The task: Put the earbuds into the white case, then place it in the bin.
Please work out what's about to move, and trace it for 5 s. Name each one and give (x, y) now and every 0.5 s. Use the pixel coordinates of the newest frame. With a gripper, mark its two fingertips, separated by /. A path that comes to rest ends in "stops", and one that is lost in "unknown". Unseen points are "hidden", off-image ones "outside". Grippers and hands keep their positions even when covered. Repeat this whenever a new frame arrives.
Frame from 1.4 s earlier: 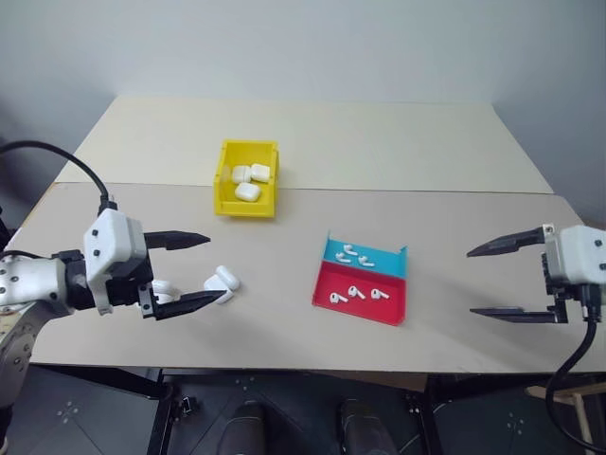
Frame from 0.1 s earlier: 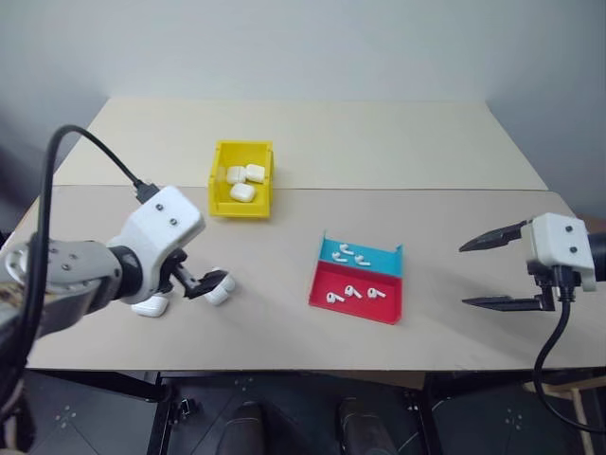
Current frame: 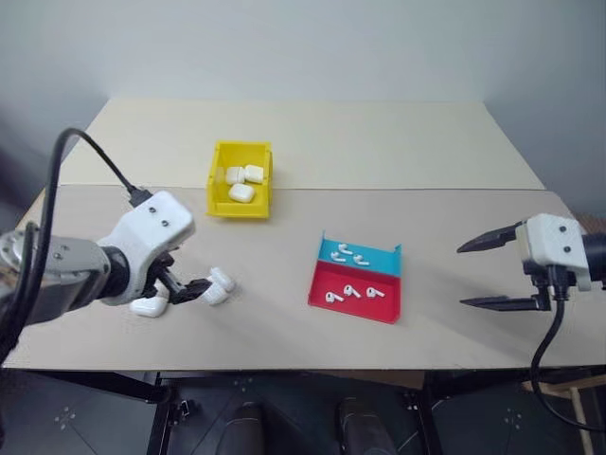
white earbud charging case: (222, 284) (222, 284) (222, 284) (222, 284) (222, 284) (222, 284) (222, 284) (237, 279) (256, 272) (272, 283) (276, 298)
left gripper: (181, 246)/(212, 282) (186, 255)/(214, 294) (192, 264)/(216, 307) (199, 266)/(220, 309) (206, 264)/(226, 306) (208, 266)/(227, 307) (210, 272)/(226, 303) (228, 266)/(247, 298) (251, 257)/(273, 294) (269, 264)/(291, 309) (275, 276)/(294, 323)
right gripper: (456, 251)/(459, 301) (456, 255)/(455, 303) (456, 259)/(451, 304) (454, 268)/(448, 311) (453, 278)/(447, 320) (455, 279)/(447, 321) (457, 278)/(448, 319) (437, 272)/(431, 314) (410, 265)/(410, 309) (385, 270)/(385, 309) (380, 282)/(380, 305)

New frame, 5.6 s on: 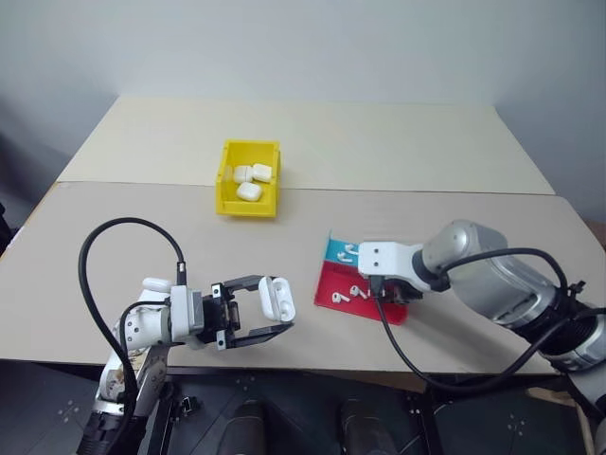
white earbud charging case: (276, 300) (276, 301) (280, 298) (299, 275) (315, 265) (316, 267) (317, 266) (310, 283) (299, 303) (293, 318) (297, 314)
white earbud: (379, 294) (377, 294) (374, 282) (367, 217) (349, 214) (326, 239) (325, 246) (316, 267) (306, 289) (298, 305) (303, 301)
left gripper: (276, 277)/(294, 324) (276, 279)/(294, 326) (279, 276)/(297, 323) (299, 251)/(316, 306) (316, 239)/(332, 299) (316, 241)/(333, 300) (317, 241)/(334, 300) (311, 258)/(324, 314) (302, 278)/(312, 331) (297, 294)/(304, 343) (302, 291)/(310, 338)
right gripper: (373, 286)/(374, 302) (372, 288)/(373, 301) (371, 275)/(370, 288) (364, 207)/(360, 227) (347, 202)/(343, 227) (322, 226)/(322, 249) (320, 235)/(320, 257) (335, 232)/(335, 255) (353, 225)/(354, 249) (368, 227)/(370, 250) (364, 238)/(365, 256)

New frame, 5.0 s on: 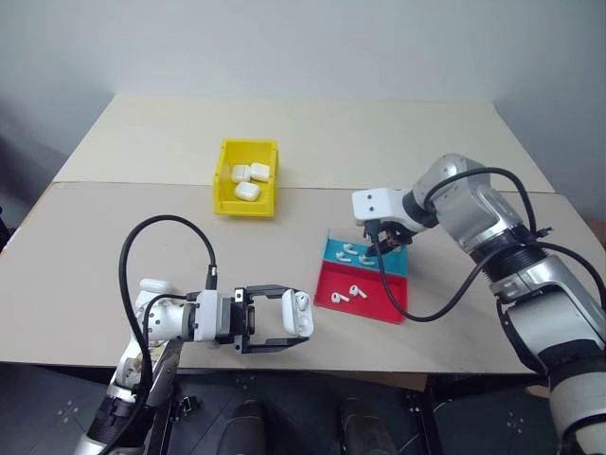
white earbud charging case: (297, 314) (302, 313) (303, 313) (305, 314) (305, 312) (310, 298) (323, 265) (336, 231) stops
white earbud: (303, 301) (308, 300) (308, 300) (310, 302) (310, 301) (316, 287) (329, 253) (343, 220) stops
white earbud: (365, 261) (365, 261) (365, 261) (365, 259) (364, 257) (366, 242) (371, 223) (376, 203) (359, 217) (353, 229) (347, 240)
left gripper: (302, 291)/(310, 338) (307, 290)/(314, 337) (307, 290)/(314, 337) (309, 291)/(316, 337) (309, 290)/(316, 336) (313, 276)/(322, 324) (324, 244)/(337, 294) (334, 211)/(352, 264) stops
right gripper: (364, 238)/(365, 256) (363, 250)/(363, 264) (362, 253)/(363, 265) (362, 253)/(363, 264) (361, 250)/(362, 261) (363, 235)/(362, 249) (370, 215)/(364, 233) (377, 194)/(365, 217) (360, 208)/(350, 230) (351, 218)/(344, 239) (343, 228)/(338, 248)

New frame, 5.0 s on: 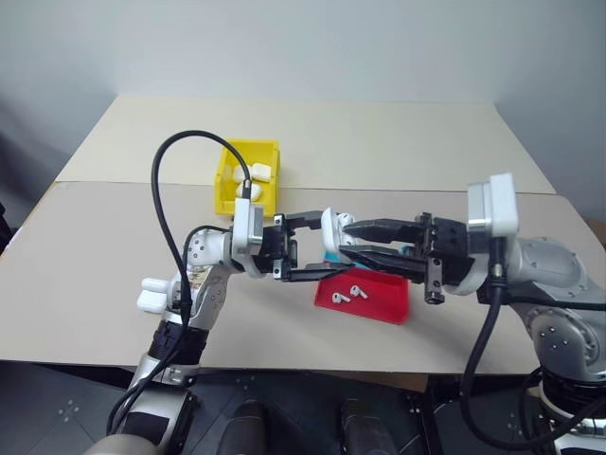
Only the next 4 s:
white earbud charging case: (338, 234) (341, 237) (347, 240) (349, 243) (351, 239) (340, 217) (306, 207) (273, 197) (259, 196)
white earbud: (347, 240) (348, 247) (357, 246) (356, 249) hidden hidden hidden hidden hidden
left gripper: (337, 213)/(355, 265) (339, 215)/(356, 267) (345, 216)/(362, 265) (347, 218)/(362, 266) (346, 217)/(360, 263) (334, 195)/(350, 234) (293, 169)/(321, 189) (253, 143)/(291, 143) (233, 131)/(281, 127)
right gripper: (343, 228)/(338, 248) (369, 210)/(365, 230) (318, 212)/(316, 219) (311, 235)/(310, 240) (333, 219)/(332, 224) (351, 171)/(351, 174) (361, 182)/(361, 185) (370, 194)/(370, 196) (378, 208)/(378, 210)

